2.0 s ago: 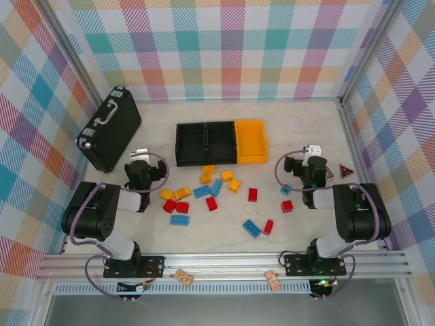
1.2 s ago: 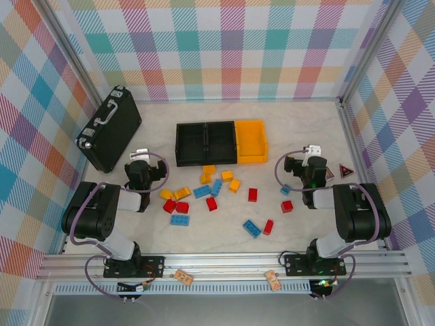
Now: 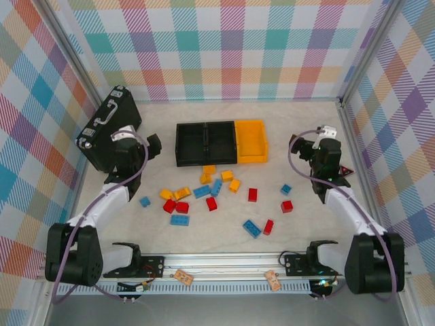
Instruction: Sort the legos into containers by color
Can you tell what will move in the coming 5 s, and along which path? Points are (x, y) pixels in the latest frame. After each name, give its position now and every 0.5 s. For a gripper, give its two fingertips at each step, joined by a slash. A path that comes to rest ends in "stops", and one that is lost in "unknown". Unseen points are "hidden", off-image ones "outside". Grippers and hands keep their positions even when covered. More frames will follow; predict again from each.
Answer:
red square brick: (287, 206) (287, 206) (287, 206) (285, 206) (275, 181) (260, 157) (252, 148) (249, 149) stops
robot's left gripper: (128, 146)/(151, 137) (156, 163)/(170, 156) (182, 186)/(197, 181) (187, 191)/(203, 187) (190, 191)/(205, 186) (194, 185)/(209, 180) (192, 183)/(207, 178) (185, 185)/(202, 180) (183, 188)/(200, 183) (177, 204)/(193, 198) (175, 210)/(190, 203)
robot's right gripper: (297, 136)/(321, 142) (293, 157)/(308, 165) (280, 195)/(297, 202) (281, 202)/(289, 205) (275, 188)/(282, 190) (255, 150)/(262, 151) (248, 142)/(254, 143) (244, 143)/(255, 145) (249, 155)/(262, 157) (246, 206)/(260, 202) (243, 227)/(256, 220)

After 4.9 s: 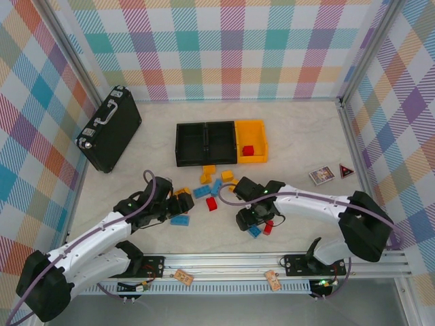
long blue brick: (252, 228) (243, 219) (227, 188) (222, 156) (219, 150) stops
yellow square brick: hidden hidden hidden hidden hidden hidden hidden hidden (166, 194) (166, 194) (171, 176)
robot's left gripper: (175, 209)/(191, 203) (175, 210)/(190, 203) (180, 204)/(196, 196) (186, 190)/(201, 183) (185, 189)/(200, 182) (184, 189)/(200, 182) (179, 191)/(195, 184) (159, 198)/(176, 188) (156, 198)/(171, 185) (160, 197)/(168, 190) (165, 176)/(171, 171)
robot's right gripper: (243, 225)/(257, 219) (243, 224)/(249, 221) (223, 187)/(230, 185) (217, 155)/(223, 154) (215, 147)/(221, 147) (214, 147)/(224, 147) (220, 148)/(231, 147) (230, 171)/(242, 171) (220, 195)/(233, 193) (215, 197)/(227, 194) (215, 196)/(227, 194)

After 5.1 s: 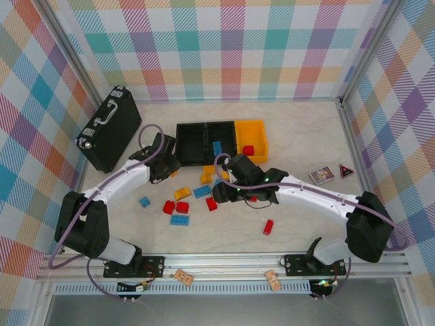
yellow square brick: (172, 171) (186, 154) (195, 150) stops
red rectangular brick: (252, 195) (252, 195) (252, 195) (252, 195) (252, 195) (252, 195) (252, 194) hidden hidden (249, 137) (249, 138)
robot's left gripper: (166, 169)/(172, 165) (182, 148)/(188, 145) (189, 151)/(198, 148) (189, 151)/(201, 147) (194, 158)/(206, 155) (194, 186)/(207, 182) (196, 192)/(209, 188) (203, 191)/(216, 188) stops
robot's right gripper: (215, 195)/(228, 193) (222, 185)/(236, 184) (225, 186)/(239, 185) (231, 181)/(245, 181) (250, 180)/(265, 183) (248, 192)/(262, 194) (250, 195)/(256, 196) (249, 170)/(254, 170) (247, 143)/(253, 144) (246, 137)/(252, 138) (244, 137)/(254, 139)

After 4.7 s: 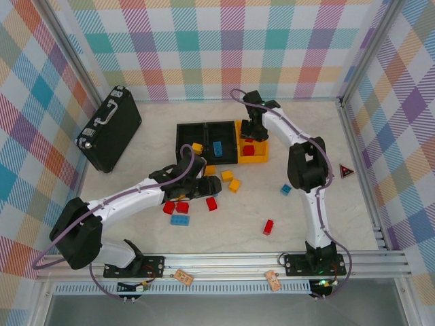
red square brick: (182, 207) (182, 207) (182, 207) (182, 207) (182, 207) (185, 206) (189, 204) (208, 202) (219, 201) stops
small red brick: (211, 204) (211, 204) (211, 204) (211, 204) (211, 204) (211, 204) (211, 204) (210, 216) (209, 224) stops
robot's left gripper: (205, 190)/(219, 187) (202, 190)/(216, 187) (187, 191)/(202, 188) (172, 198)/(188, 194) (157, 205)/(172, 201) (159, 208)/(174, 204) (164, 205)/(176, 202) (166, 208)/(173, 206) (171, 195)/(178, 194) (210, 173)/(217, 172) (240, 155)/(247, 155)
robot's right gripper: (245, 138)/(253, 139) (245, 130)/(256, 132) (248, 150)/(259, 151) (242, 184)/(254, 184) (239, 188)/(250, 189) (238, 188)/(249, 189) (237, 188)/(248, 189) (237, 189)/(248, 189) (238, 187)/(249, 187) (257, 179)/(269, 181) (267, 185)/(278, 189)

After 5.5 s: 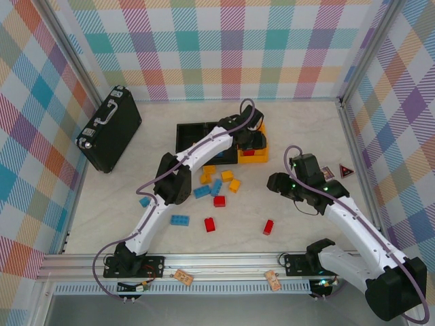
small blue brick: hidden hidden (286, 190) (286, 190) hidden hidden hidden (227, 151) stops
robot's left gripper: (256, 146)/(262, 146) (254, 148)/(264, 147) (246, 152)/(257, 151) (229, 178)/(240, 177) (225, 192)/(237, 192) (208, 193)/(220, 192) (184, 195)/(198, 191) (181, 197)/(194, 194) (177, 198)/(191, 194) (174, 198)/(188, 194) (172, 203)/(186, 198)
robot's right gripper: (271, 183)/(282, 187) (271, 183)/(282, 187) (275, 183)/(290, 190) (280, 187)/(295, 194) (281, 187)/(288, 190) (271, 166)/(277, 169) (232, 152)/(238, 153) (223, 150)/(230, 150) (222, 150)/(231, 149) (221, 149)/(231, 148) (228, 162)/(240, 162)

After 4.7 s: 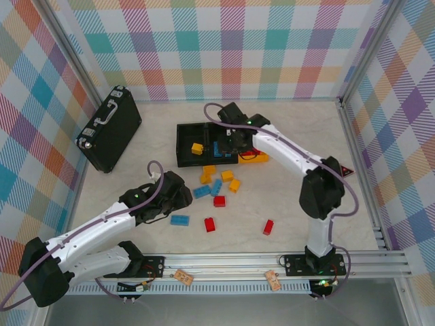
long blue brick: (179, 220) (179, 220) (179, 220) (179, 220) (179, 220) hidden hidden hidden hidden (224, 143) hidden
robot's left gripper: (172, 200)/(186, 195) (171, 207)/(188, 203) (170, 218)/(191, 216) (170, 220)/(190, 219) (172, 222)/(187, 221) (177, 217)/(180, 217) (193, 190)/(197, 189) (219, 161)/(222, 161) (224, 140)/(227, 140) (223, 140)/(230, 139) (220, 144)/(230, 143)
robot's right gripper: (223, 149)/(234, 148) (232, 171)/(245, 170) (235, 201)/(248, 200) (235, 205)/(246, 204) (232, 204)/(243, 203) (232, 205)/(243, 205) (236, 198)/(247, 198) (252, 181)/(264, 185) (254, 176)/(266, 180) (255, 176)/(267, 180) (258, 179)/(270, 184)

